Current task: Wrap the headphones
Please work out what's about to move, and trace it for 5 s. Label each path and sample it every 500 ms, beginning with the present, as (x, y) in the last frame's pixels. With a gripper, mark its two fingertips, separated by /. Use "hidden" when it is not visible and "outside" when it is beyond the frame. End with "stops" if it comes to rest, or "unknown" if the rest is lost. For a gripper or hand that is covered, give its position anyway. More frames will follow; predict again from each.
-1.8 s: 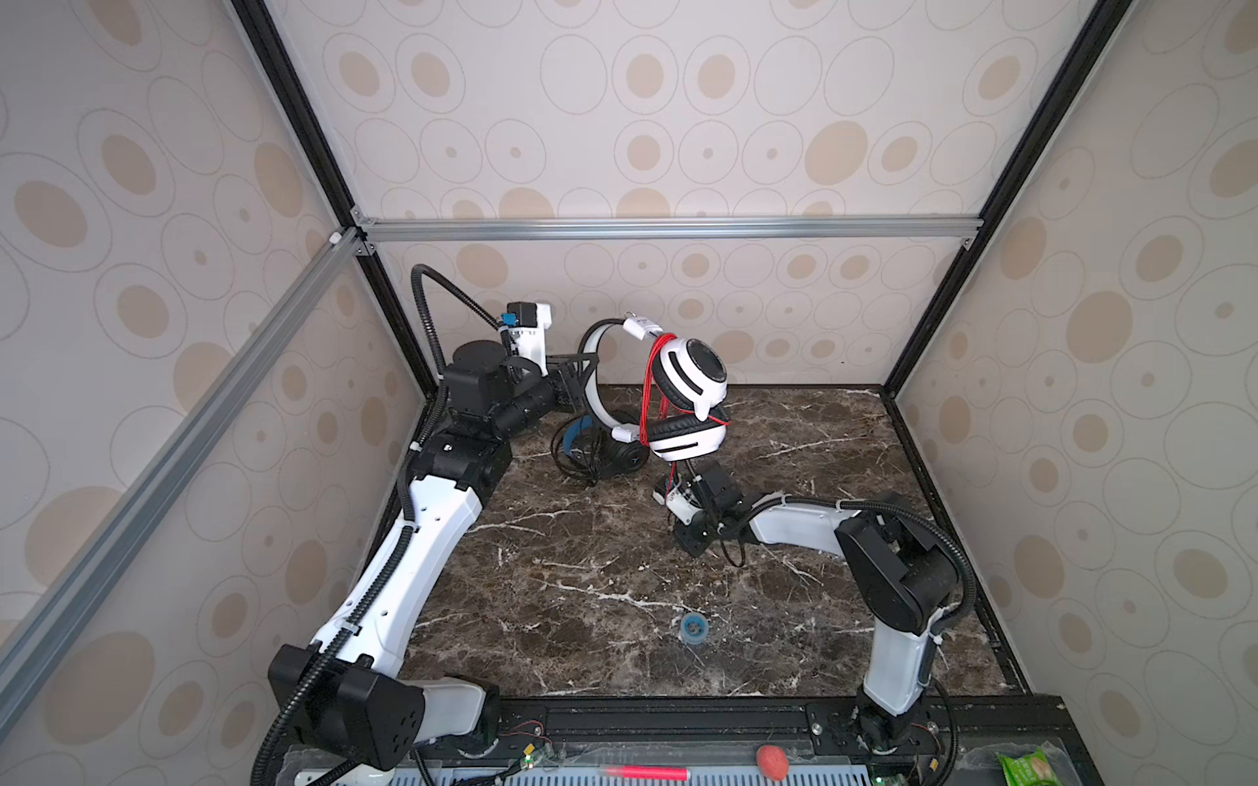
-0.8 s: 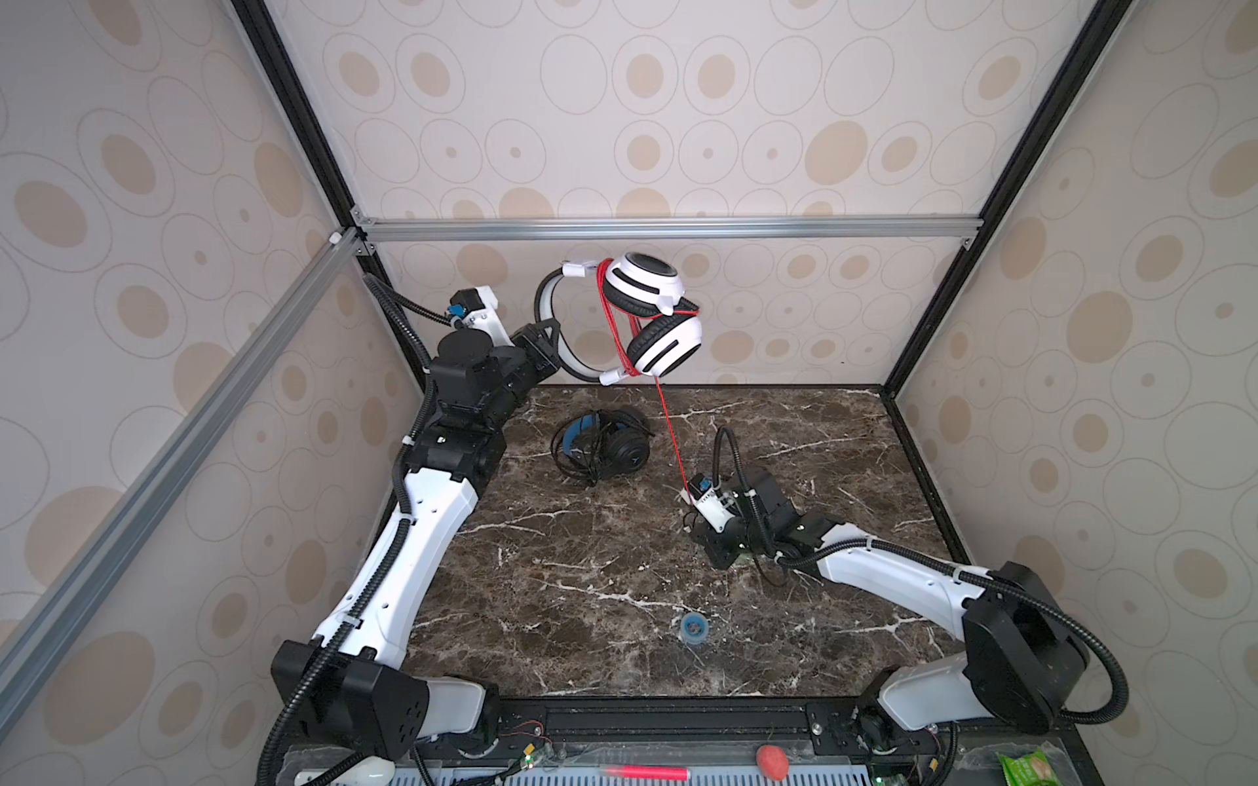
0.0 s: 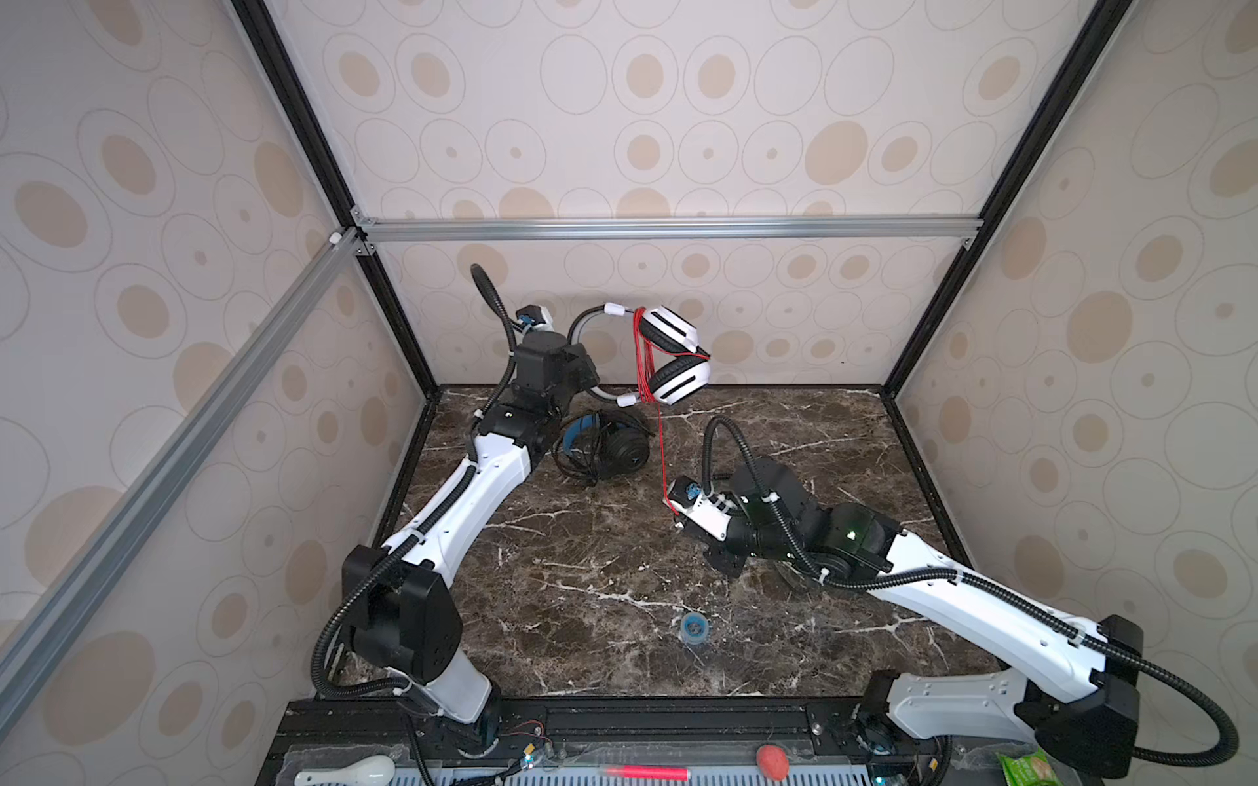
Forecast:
white headphones with red cable: (651, 356) (668, 411) (658, 468) (675, 494) (692, 494) (710, 447) (725, 402) (729, 380) stops
left gripper: (584, 356)/(582, 362) (617, 403)/(613, 409) (613, 434)/(609, 440) (625, 450)/(621, 456) (636, 448)/(632, 454) (648, 392)/(644, 399) (657, 341)/(653, 349) (656, 322)/(652, 330) stops
right gripper: (674, 515)/(678, 511) (662, 483)/(666, 479) (694, 448)/(698, 444) (720, 411)/(724, 407) (738, 411)/(742, 407) (756, 431)/(760, 426) (769, 437)/(773, 432) (772, 441)/(776, 435) (768, 435)/(772, 429) (764, 428)/(768, 423) (759, 422)/(763, 417)

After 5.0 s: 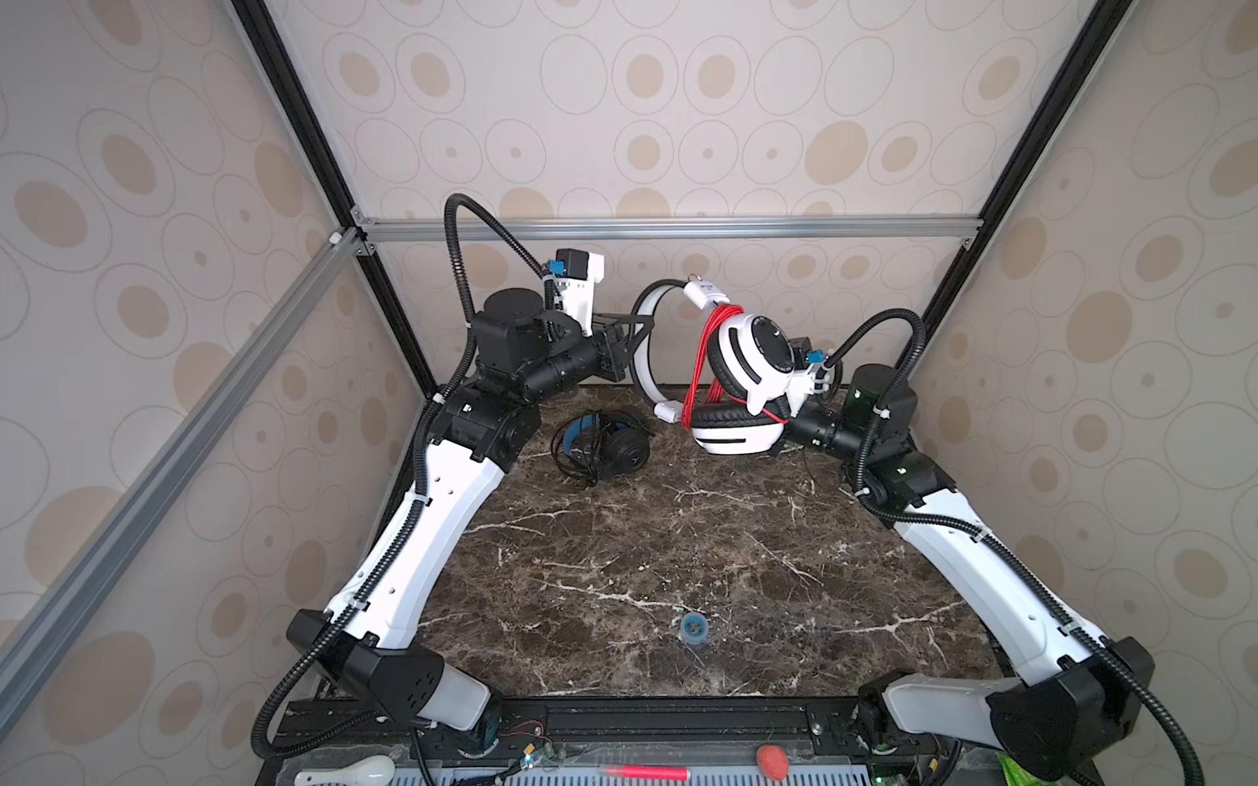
white headphones with red cable: (725, 371) (723, 367) (712, 346) (719, 323) (726, 301) (733, 289) (743, 315) (766, 325) (772, 330) (776, 332) (784, 336)
left gripper: (653, 316)/(649, 324) (653, 316)/(649, 324) (639, 322)/(635, 330) (641, 308)/(638, 316) (643, 294)/(640, 302) (646, 286)/(644, 294) (658, 296)/(655, 303) (683, 290)/(679, 297) (691, 289)/(688, 297) (697, 291)/(694, 299) (704, 293)/(700, 301)
right gripper: (759, 422)/(763, 417) (757, 422)/(761, 417) (747, 407)/(759, 399) (738, 424)/(755, 414) (729, 442)/(752, 428) (724, 458)/(752, 442) (741, 462)/(771, 444) (758, 444)/(793, 423) (753, 426)/(791, 410) (755, 410)/(787, 396) (759, 405)/(786, 391)

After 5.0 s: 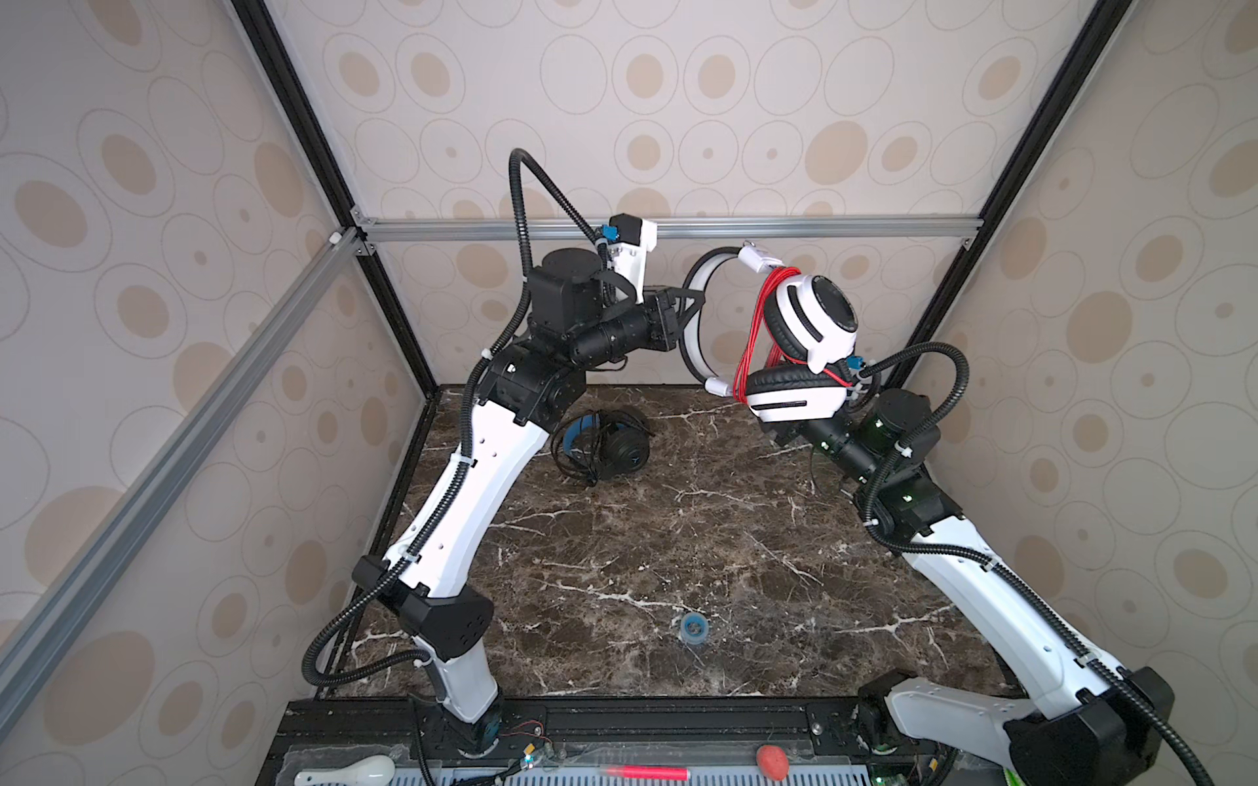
white headphones with red cable: (784, 336) (784, 330) (788, 324) (791, 317) (792, 314) (792, 314) (792, 314) (793, 316) (779, 301) (767, 308) (764, 335)
left gripper: (704, 293)/(700, 301) (704, 295)/(700, 303) (706, 291)/(702, 299) (709, 287)/(705, 294) (710, 285)/(706, 293) (710, 285)/(706, 293) (710, 285)/(706, 293) (711, 286)/(707, 294) (695, 283)/(692, 291) (687, 299)/(684, 306) (691, 328)/(687, 335)
right gripper: (759, 405)/(786, 391) (761, 399)/(786, 387) (759, 396)/(785, 385) (757, 394)/(783, 384) (753, 392)/(776, 383) (751, 389)/(768, 382) (753, 386)/(763, 380) (757, 385)/(764, 379) (761, 376)/(769, 371) (758, 378)/(767, 374) (751, 392)/(759, 388)

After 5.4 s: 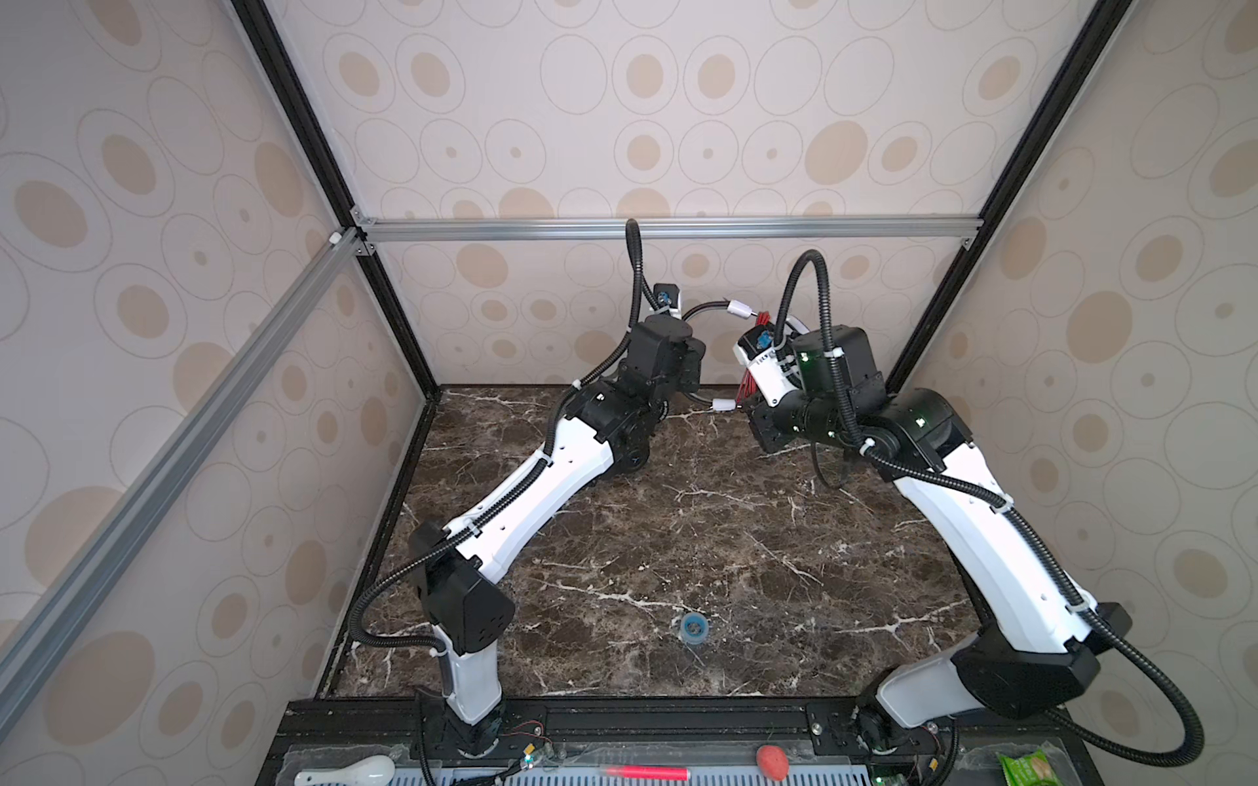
white headphones with red cable: (763, 356) (746, 420) (738, 459) (752, 457) (761, 454) (761, 448) (754, 440) stops
left gripper: (694, 350)/(690, 356) (688, 391)/(684, 397) (695, 413)/(691, 419) (702, 421)/(698, 427) (709, 428)/(705, 434) (712, 430)/(708, 436) (709, 427)/(700, 432) (715, 416)/(695, 417) (668, 453)/(644, 451) (570, 513)/(509, 512) (536, 517)/(463, 517)
right gripper: (745, 403)/(753, 399) (735, 434)/(747, 429) (748, 447)/(767, 434) (764, 437)/(784, 424) (789, 432)/(806, 415) (809, 431)/(823, 411) (812, 432)/(825, 413) (811, 440)/(823, 420) (805, 494)/(819, 475) (801, 514)/(826, 500) (803, 502)/(842, 500)

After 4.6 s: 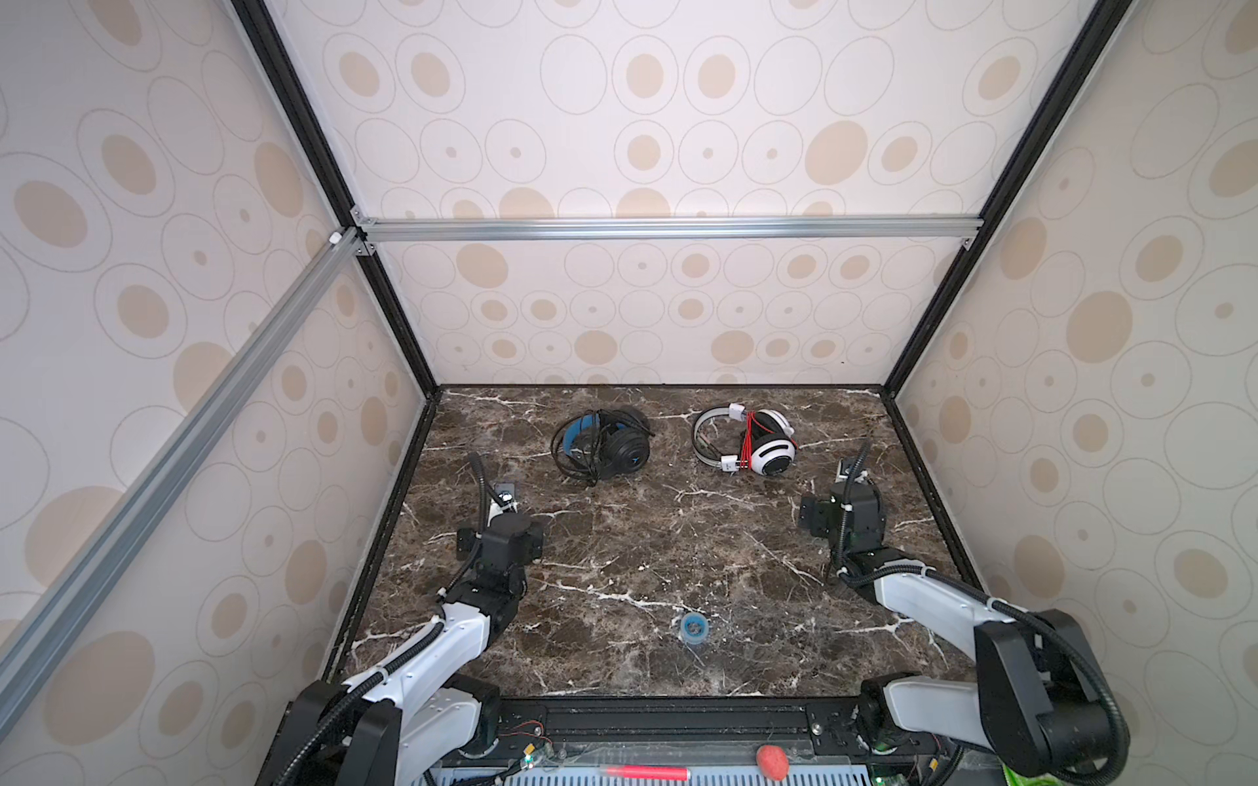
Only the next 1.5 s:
left gripper: (539, 529)/(462, 529) (535, 513)/(464, 513) (530, 506)/(458, 511) (527, 503)/(454, 511)

